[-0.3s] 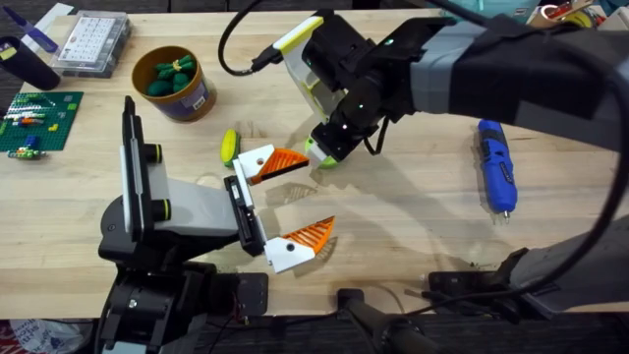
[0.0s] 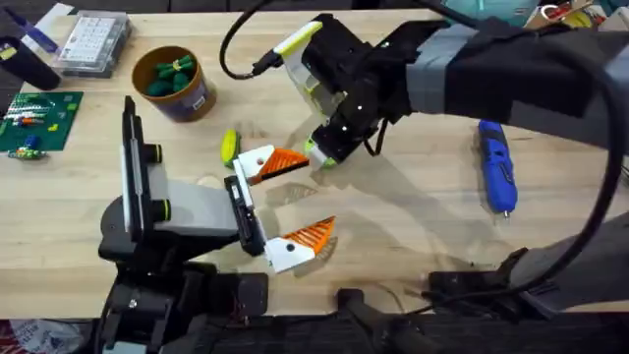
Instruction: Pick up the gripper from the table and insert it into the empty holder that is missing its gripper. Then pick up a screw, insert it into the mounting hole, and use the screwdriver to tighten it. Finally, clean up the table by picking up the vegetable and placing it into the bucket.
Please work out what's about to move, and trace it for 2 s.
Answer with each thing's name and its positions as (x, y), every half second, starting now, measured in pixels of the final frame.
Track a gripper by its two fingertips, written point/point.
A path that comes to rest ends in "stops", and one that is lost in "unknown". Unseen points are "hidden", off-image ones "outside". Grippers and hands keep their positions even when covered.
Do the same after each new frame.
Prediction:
right gripper: (316, 164)/(311, 153) (319, 163)/(313, 152) (322, 162)/(316, 151) (326, 159)/(319, 147) (329, 154)/(322, 145)

